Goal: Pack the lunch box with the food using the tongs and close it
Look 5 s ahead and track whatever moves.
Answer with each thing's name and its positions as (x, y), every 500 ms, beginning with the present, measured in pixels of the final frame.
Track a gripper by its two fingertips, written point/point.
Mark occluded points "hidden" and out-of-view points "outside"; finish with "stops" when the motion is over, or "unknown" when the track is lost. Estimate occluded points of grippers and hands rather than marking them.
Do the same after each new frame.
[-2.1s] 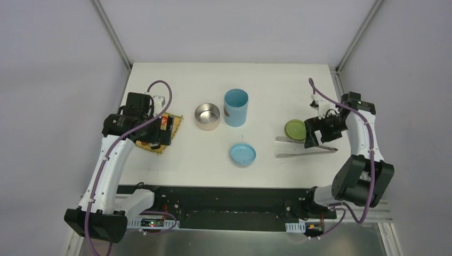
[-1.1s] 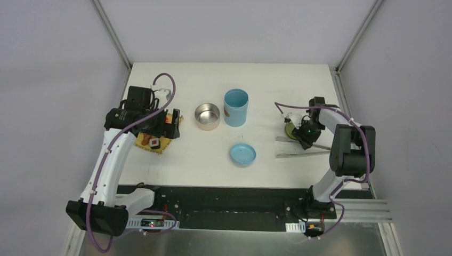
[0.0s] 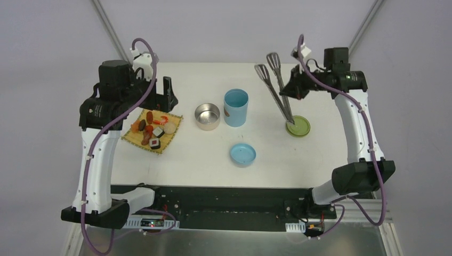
metal tongs: (276, 84) (248, 41) (228, 40) (225, 40) (222, 40) (213, 53) (205, 70) (206, 80) (208, 83) (209, 82) (211, 81)
robot's left gripper: (155, 95)/(178, 100) (199, 84)/(209, 83) (223, 72)/(227, 67) (231, 63)/(232, 56) (230, 61)/(230, 58) (226, 69)/(227, 68) (201, 92)/(205, 93) (201, 96)/(204, 98) (204, 98)/(207, 100) (204, 97)/(207, 99) (203, 93)/(213, 99)
robot's right gripper: (281, 93)/(281, 93) (240, 51)/(240, 51) (222, 49)/(222, 49) (218, 46)/(218, 46) (216, 48)/(216, 49) (248, 37)/(251, 46) (245, 58)/(251, 65) (215, 72)/(224, 79) (212, 66)/(218, 75) (214, 68)/(216, 71) (215, 68)/(216, 71)

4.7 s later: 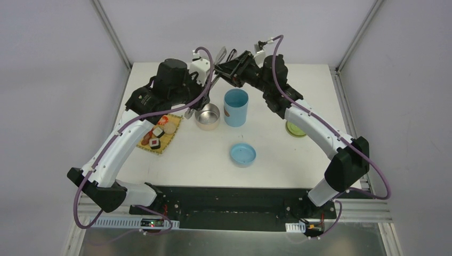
metal tongs: (210, 80) (211, 82) (210, 82) (206, 83) (183, 89) (160, 116) (147, 129) (143, 128) (143, 125) (147, 128) (148, 128)
robot's left gripper: (203, 95)/(210, 100) (204, 92)/(215, 97) (204, 90)/(217, 93) (205, 89)/(212, 91) (182, 94)/(188, 96) (153, 123)/(159, 126) (138, 132)/(146, 137) (131, 131)/(139, 137) (132, 127)/(140, 132) (137, 128)/(144, 133) (142, 131)/(146, 135)
robot's right gripper: (214, 67)/(216, 70) (215, 68)/(216, 71) (215, 68)/(217, 72) (216, 67)/(219, 76) (247, 58)/(253, 71) (257, 70)/(265, 78) (260, 76)/(269, 85) (261, 77)/(270, 85) (263, 77)/(272, 86) stops

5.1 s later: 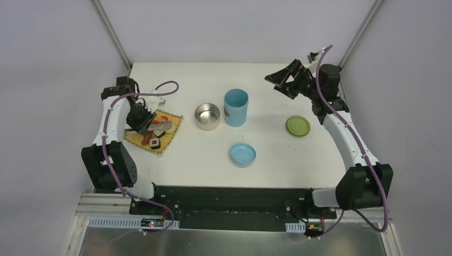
metal tongs: (148, 128) (152, 120) (172, 108) (178, 108) (184, 110) (189, 112) (181, 114) (161, 119) (144, 138) (144, 135) (144, 133)
round beige bun: (170, 127) (174, 118) (196, 107) (200, 110) (203, 114) (205, 118) stops
robot's left gripper: (142, 131)/(145, 134) (145, 123)/(148, 125) (166, 110)/(168, 113) (175, 108)/(177, 112) (178, 108)/(179, 111) (181, 109)/(182, 114) (179, 108)/(181, 117) (148, 120)/(155, 127) (133, 140)/(140, 146) (132, 132)/(139, 138) (134, 133)/(140, 139)
robot's right gripper: (266, 77)/(275, 86) (266, 77)/(275, 86) (269, 76)/(277, 86) (278, 74)/(285, 84) (281, 74)/(288, 85) stops

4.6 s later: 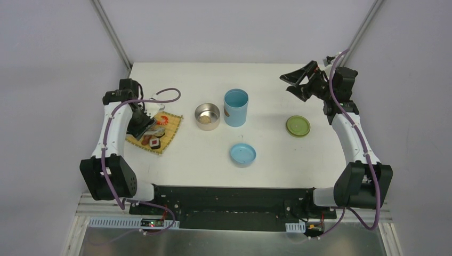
metal tongs: (144, 134) (144, 132) (149, 126) (165, 113) (185, 106) (190, 106) (187, 108) (171, 113) (146, 139) (141, 150) (141, 147)
sushi roll with pale centre: (160, 132) (160, 131) (164, 125) (183, 111) (205, 106) (209, 108) (207, 112) stops
robot's left gripper: (132, 132)/(139, 138) (134, 133)/(140, 139) (136, 129)/(140, 134) (160, 111)/(164, 116) (183, 108)/(186, 113) (184, 108)/(188, 112) (182, 107)/(187, 115) (162, 107)/(169, 113) (137, 148)/(147, 152) (131, 155)/(142, 158) (134, 150)/(144, 152)

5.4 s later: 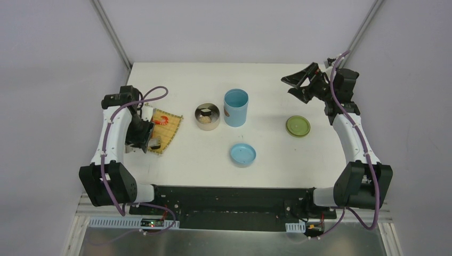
metal tongs: (142, 145) (142, 145) (143, 142) (149, 133) (173, 111) (181, 102) (179, 102) (177, 103) (139, 120) (121, 128) (118, 129)
sushi roll with red centre: (155, 144) (155, 144) (156, 140) (164, 129) (195, 109) (207, 106) (210, 111) (213, 116) stops
robot's left gripper: (135, 149)/(145, 151) (136, 149)/(145, 151) (137, 149)/(145, 151) (144, 135)/(150, 138) (170, 109)/(175, 113) (183, 106)/(186, 111) (184, 107)/(188, 114) (172, 105)/(178, 111) (128, 124)/(138, 127) (107, 136)/(117, 137) (109, 136)/(119, 137)
robot's right gripper: (283, 79)/(289, 89) (283, 79)/(289, 89) (283, 79)/(289, 89) (283, 79)/(289, 89) (283, 79)/(289, 89) (286, 79)/(293, 88) (286, 79)/(293, 89) (286, 79)/(293, 89) (284, 85)/(292, 94) (280, 93)/(289, 101) (280, 93)/(289, 101)

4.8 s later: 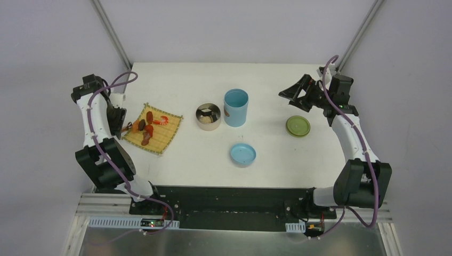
metal tongs: (117, 130) (119, 128) (122, 127) (122, 128) (122, 129) (128, 120) (167, 99) (197, 90) (192, 89) (184, 90) (145, 105)
orange fried food piece: (135, 127) (135, 126) (135, 126) (134, 126) (133, 127) (140, 115) (191, 91) (229, 88) (231, 97) (234, 106) (234, 106)
robot's left gripper: (108, 136)/(119, 138) (111, 134)/(121, 135) (116, 133)/(124, 134) (117, 133)/(125, 134) (118, 134)/(124, 135) (119, 130)/(124, 131) (162, 100)/(166, 102) (201, 97)/(204, 100) (203, 96)/(209, 103) (178, 93)/(185, 97) (135, 119)/(144, 119)

